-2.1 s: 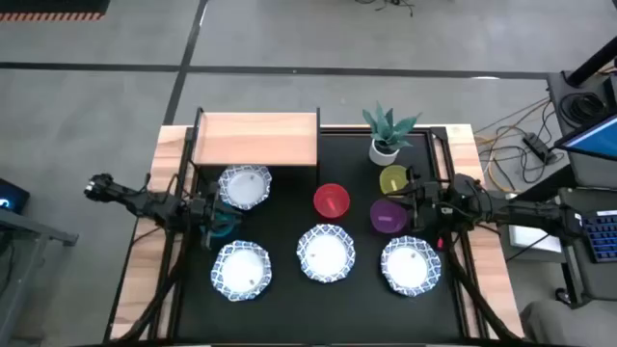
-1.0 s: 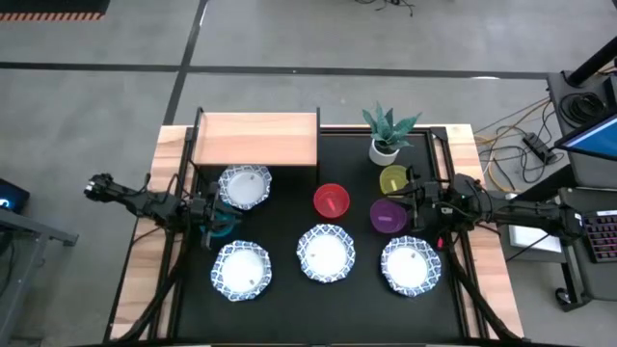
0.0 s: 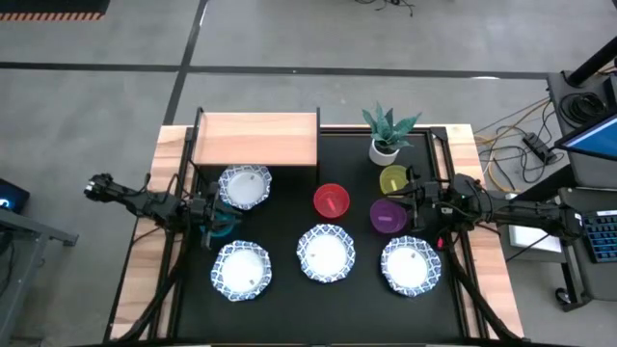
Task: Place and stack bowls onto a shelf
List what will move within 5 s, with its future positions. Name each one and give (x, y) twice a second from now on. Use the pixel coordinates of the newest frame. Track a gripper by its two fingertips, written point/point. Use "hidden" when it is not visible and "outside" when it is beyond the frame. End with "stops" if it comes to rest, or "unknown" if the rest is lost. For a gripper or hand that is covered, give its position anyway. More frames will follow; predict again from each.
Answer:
left gripper: (243, 214)/(241, 222) (243, 214)/(241, 222) (243, 214)/(241, 222) (236, 207)/(234, 213) (226, 196)/(224, 202) (222, 193)/(220, 199) (218, 186)/(217, 191) (216, 188)/(215, 193) stops
right gripper: (385, 194)/(386, 199) (385, 194)/(386, 199) (386, 191)/(387, 196) (376, 185)/(377, 190) (357, 182)/(358, 186) (339, 190)/(342, 195) (331, 190)/(336, 197) (330, 196)/(333, 206) (328, 202)/(330, 215) (327, 205)/(328, 219) (324, 209)/(324, 219)

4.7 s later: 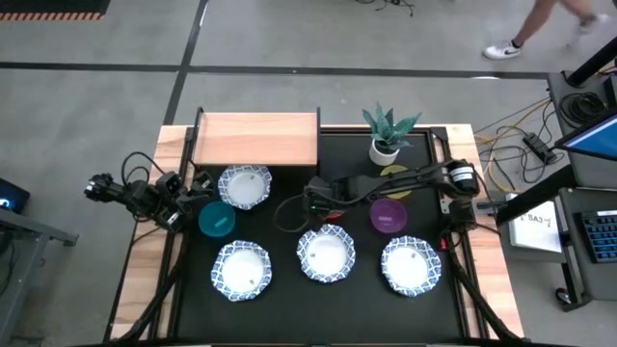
red bowl: (332, 200) (332, 200) (327, 196) (315, 172) (303, 148) (293, 129) stops
right gripper: (326, 205)/(326, 220) (322, 211)/(322, 218) (319, 207)/(320, 212) (310, 184)/(311, 189) (301, 160)/(302, 165) (294, 141)/(295, 147) (294, 140)/(295, 147) (297, 139)/(297, 148) (300, 137)/(300, 149) (312, 164)/(313, 176) (324, 192)/(326, 203)

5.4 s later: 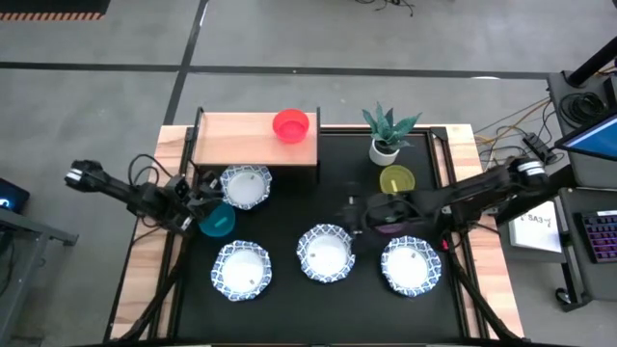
blue and white patterned bowl: (245, 186) (245, 186) (245, 186) (245, 186) (245, 186) (245, 186) (247, 186) (255, 190) (270, 200) (249, 145) (222, 124)
left gripper: (226, 194)/(224, 200) (255, 220)/(252, 227) (247, 221)/(254, 228) (238, 215)/(250, 223) (239, 207)/(249, 215) (240, 199)/(247, 208) (241, 196)/(246, 204) (246, 202)/(249, 206) (256, 209)/(258, 213) (234, 162)/(237, 166) (216, 140)/(219, 144)
right gripper: (334, 214)/(336, 225) (346, 205)/(348, 215) stops

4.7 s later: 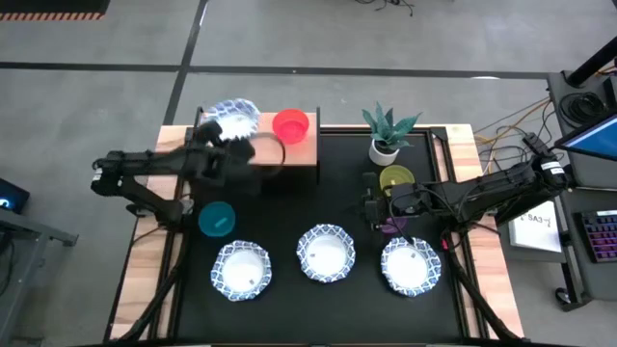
blue and white patterned bowl: (231, 121) (216, 125) (226, 127) stops
left gripper: (221, 140)/(225, 143) (212, 141)/(216, 145) (222, 141)/(227, 146) (235, 162)/(245, 171) (248, 184)/(263, 197) (274, 215)/(278, 234) (271, 206)/(274, 224) (266, 204)/(267, 220) (269, 227)/(261, 244) (262, 215)/(258, 232) (255, 204)/(255, 219)
right gripper: (348, 204)/(350, 215) (348, 204)/(350, 215) (348, 204)/(350, 215) (346, 205)/(348, 215) (344, 206)/(347, 215) (341, 206)/(345, 214) (353, 206)/(359, 216) (365, 206)/(370, 219) (373, 209)/(372, 223) (376, 211)/(372, 223) (378, 214)/(372, 224)

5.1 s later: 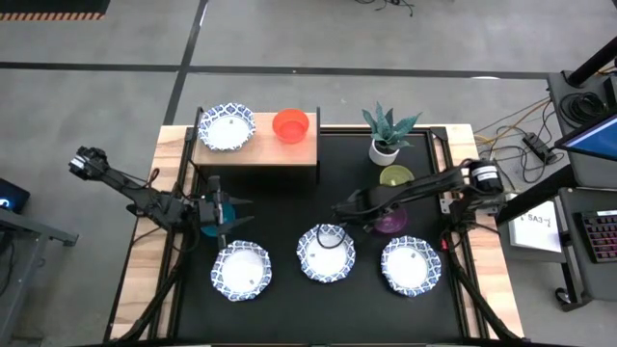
purple bowl: (389, 215) (384, 210) (356, 182) (328, 154) (304, 121) stops
left gripper: (254, 201)/(255, 217) (254, 201)/(255, 217) (252, 198)/(254, 213) (251, 195)/(254, 210) (247, 190)/(252, 204) (244, 187)/(248, 201) stops
right gripper: (379, 214)/(372, 224) (372, 215)/(370, 220) (351, 191)/(351, 196) (330, 168)/(332, 172) (308, 136)/(309, 141) stops

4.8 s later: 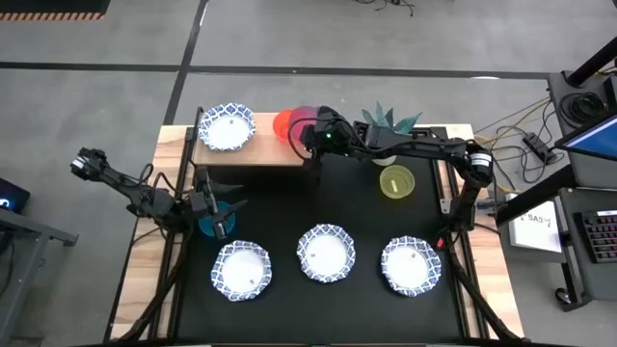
purple bowl: (306, 124) (300, 125) (295, 126) stops
left gripper: (244, 186)/(248, 200) (244, 186)/(248, 200) (244, 186)/(248, 200) (244, 186)/(248, 200) (244, 186)/(248, 200) (254, 197)/(257, 210) (243, 204)/(249, 216) (232, 211)/(240, 222) (222, 218)/(231, 228) (223, 219)/(229, 227) (231, 216)/(235, 221)
right gripper: (312, 137)/(313, 142) (305, 137)/(306, 143) (298, 136)/(300, 144) (292, 136)/(294, 147) (290, 157)/(294, 170) (326, 200)/(330, 211) (328, 201)/(332, 211) (331, 203)/(335, 212) (334, 204)/(337, 212) stops

